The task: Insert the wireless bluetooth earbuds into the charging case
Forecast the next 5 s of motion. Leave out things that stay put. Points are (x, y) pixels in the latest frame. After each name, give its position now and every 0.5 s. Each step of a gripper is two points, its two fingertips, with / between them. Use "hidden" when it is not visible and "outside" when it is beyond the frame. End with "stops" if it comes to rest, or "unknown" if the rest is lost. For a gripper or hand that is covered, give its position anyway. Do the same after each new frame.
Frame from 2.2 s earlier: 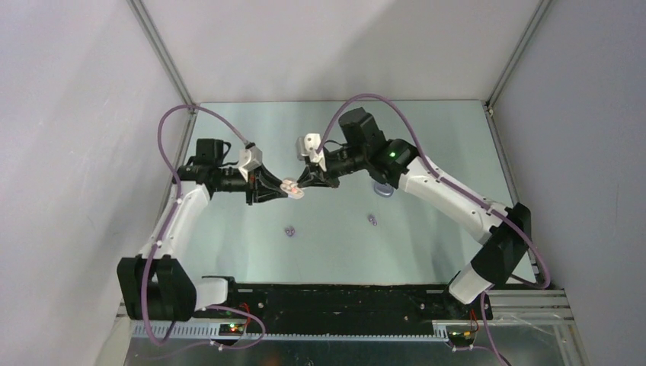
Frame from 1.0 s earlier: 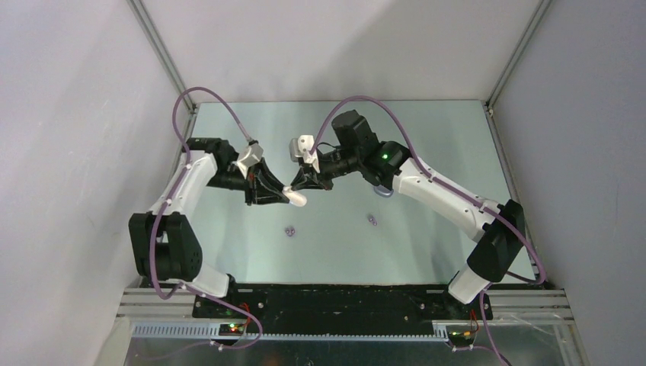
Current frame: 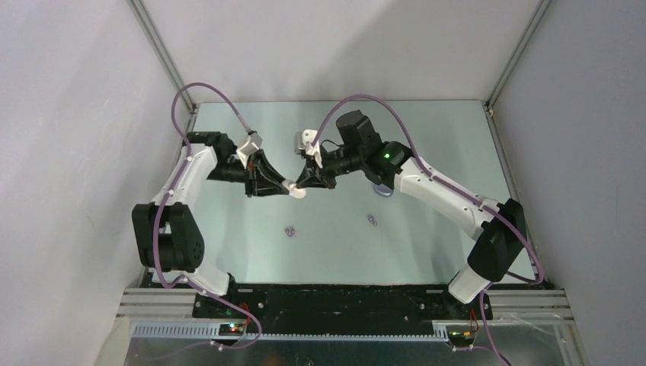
white charging case: (295, 190) (295, 189) (303, 170) (303, 112) (314, 152) (309, 169) (308, 167) (307, 165) (307, 164) (308, 165) (313, 168)
white earbud: (296, 187) (346, 179) (391, 168) (398, 166) (398, 166) hidden hidden hidden hidden (398, 166) (398, 166)
robot's left gripper: (290, 187)/(290, 190) (292, 187)/(291, 191) (299, 174)/(298, 177) (298, 109)/(300, 111) (310, 150)/(310, 154) (306, 169)/(306, 174) stops
robot's right gripper: (297, 184)/(297, 184) (308, 159)/(308, 159) (325, 168)/(327, 161) (353, 140)/(361, 130) (331, 161)/(337, 136) (315, 169)/(318, 146) (314, 174)/(314, 151) (310, 173)/(313, 153) (313, 169)/(317, 152) (317, 160)/(322, 143) (335, 148)/(340, 130)

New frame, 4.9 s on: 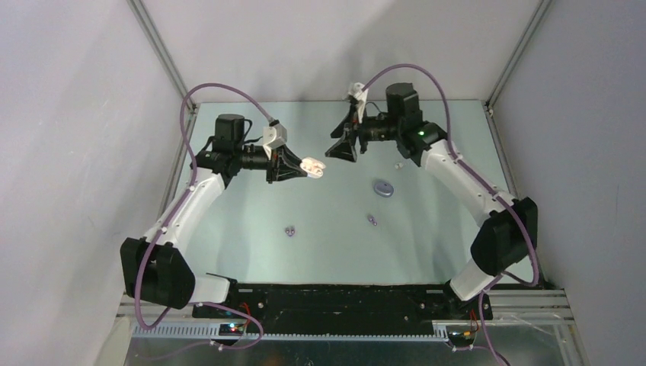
white charging case: (313, 168) (313, 167) (309, 168) (307, 169) (306, 170) (305, 169) (304, 168) (305, 167) (305, 167) (310, 160) (322, 144)
white earbud: (398, 166) (398, 166) (398, 166) (398, 166) (398, 166) (398, 166) (398, 168) (400, 176) (403, 181) (386, 154) (346, 134)
robot's left gripper: (307, 168)/(308, 172) (308, 167)/(308, 171) (302, 170)/(303, 174) (301, 171)/(302, 174) (300, 170)/(301, 174) (299, 170)/(300, 173) (299, 170)/(300, 174) (299, 168)/(300, 172) (299, 167)/(300, 171) (302, 166)/(303, 169) (321, 146)/(323, 148)
robot's right gripper: (326, 153)/(331, 136) (377, 131)/(383, 119) (393, 148)/(394, 141) (399, 159)/(399, 151) (397, 163)/(397, 157) (397, 164)/(397, 159) (396, 167)/(396, 164) (399, 172)/(399, 172) (401, 179)/(401, 179) (392, 155)/(392, 155) (340, 124)/(340, 124)

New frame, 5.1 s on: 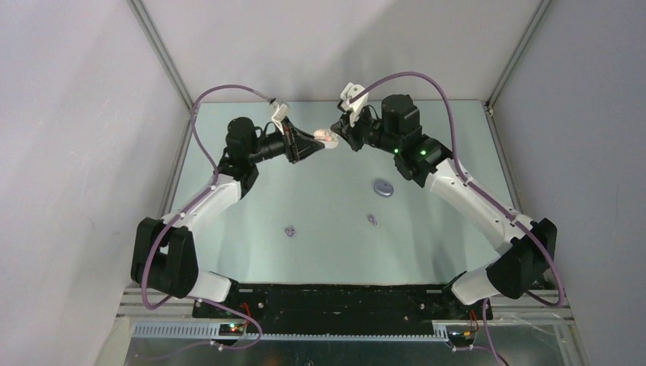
robot's right gripper: (333, 126)/(333, 126) (324, 127)/(324, 127) (323, 123)/(323, 123) (323, 124)/(323, 124) (321, 126)/(321, 126) (321, 124)/(321, 124) (321, 125)/(321, 125) (321, 126)/(321, 126) (320, 129)/(320, 129) (320, 133)/(322, 129) (326, 151)/(336, 129)

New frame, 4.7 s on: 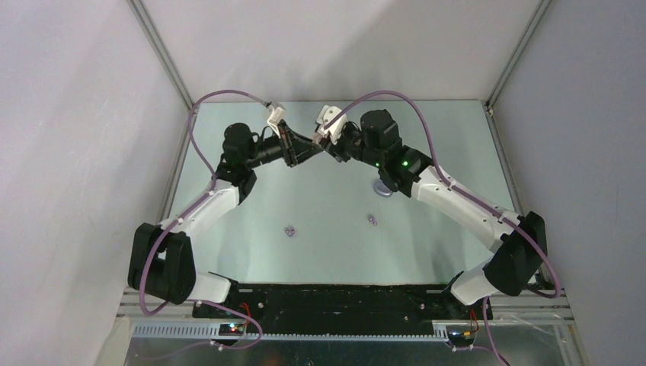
white charging case: (321, 142) (319, 155) (316, 169) (316, 168) (316, 164) (314, 161) (306, 177) (298, 183) (296, 183) (296, 183) hidden
purple charging case: (383, 188) (383, 188) (383, 188) (383, 188) (383, 188) (383, 188) (383, 188) (383, 188) (383, 188) (368, 180) (342, 185)
robot's left gripper: (320, 145)/(322, 147) (318, 157)/(319, 161) (312, 168)/(312, 172) (311, 172)/(311, 176) (314, 167)/(315, 171) (315, 155)/(317, 157) (302, 177)/(305, 177) (292, 182)/(302, 182) (278, 170)/(293, 172) (283, 159)/(292, 176) (313, 175)/(308, 194)
robot's right gripper: (320, 142)/(326, 131) (330, 154)/(338, 130) (317, 169)/(322, 147) (319, 173)/(325, 145) (314, 187)/(318, 159) (324, 174)/(334, 146) (367, 165)/(381, 150) (380, 192)/(392, 175) (383, 197)/(389, 184) (376, 198)/(379, 189) (341, 190)/(338, 181)

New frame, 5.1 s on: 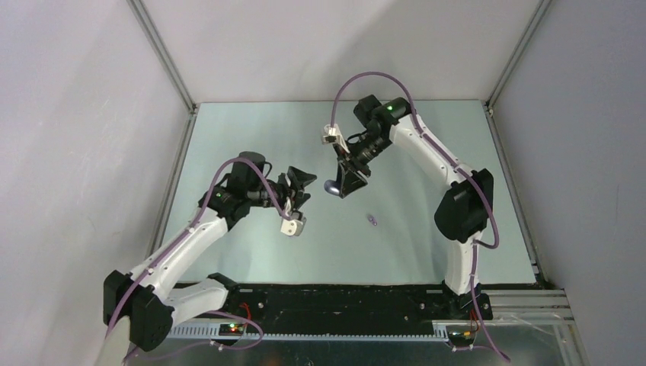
purple charging case: (334, 188) (325, 193) (321, 194) (319, 186) (320, 157) (321, 156) (321, 159) (320, 160) (324, 146) stops
robot's left gripper: (317, 179)/(312, 195) (324, 183)/(319, 196) (325, 188)/(322, 195) (323, 185)/(320, 192) (318, 148)/(320, 157) (321, 157)/(322, 166) (321, 158)/(322, 166) (318, 155)/(321, 169) (318, 137)/(322, 155) (323, 144)/(323, 152) (323, 147)/(323, 152)
robot's right gripper: (340, 195)/(337, 186) (332, 199)/(329, 189) (328, 199)/(323, 188) (330, 194)/(323, 174) (342, 168)/(344, 146) (329, 161)/(331, 143) (323, 167)/(323, 154) (323, 166)/(323, 157) (329, 149)/(329, 142) (325, 151)/(326, 144) (328, 147)/(331, 137)

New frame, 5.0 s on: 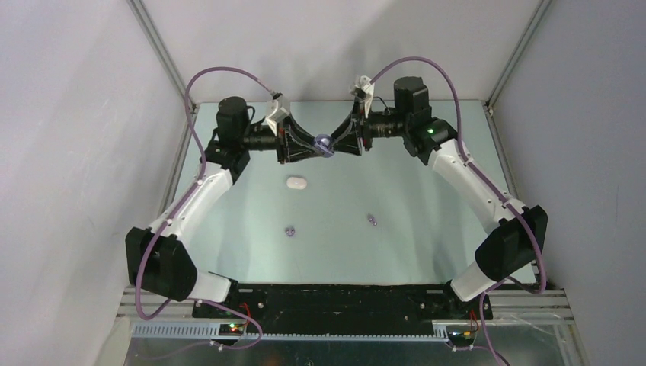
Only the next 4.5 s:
purple charging case: (324, 146) (325, 147) (323, 146) (317, 147) (313, 146) (311, 145) (310, 145) (315, 152) (319, 157) (318, 170)
purple earbud: (371, 219) (371, 219) (371, 219) (371, 219) (371, 219) (372, 219) (372, 219) (357, 173) (328, 161) (318, 158)
robot's left gripper: (323, 147)/(323, 152) (322, 150)/(322, 155) (319, 152)/(320, 156) (313, 150)/(315, 154) (309, 149)/(311, 153) (307, 147)/(309, 152) (306, 147)/(308, 151) (311, 155)/(312, 160) (315, 159)/(316, 165) (314, 171)/(313, 178)
robot's right gripper: (329, 146)/(332, 136) (336, 138)/(340, 127) (372, 165)/(376, 161) (370, 213)/(375, 209) (370, 218)/(376, 214) (371, 220)/(374, 217) (372, 219)/(372, 219) (362, 174)/(362, 174) (329, 160)/(329, 160) (320, 158)/(320, 158)

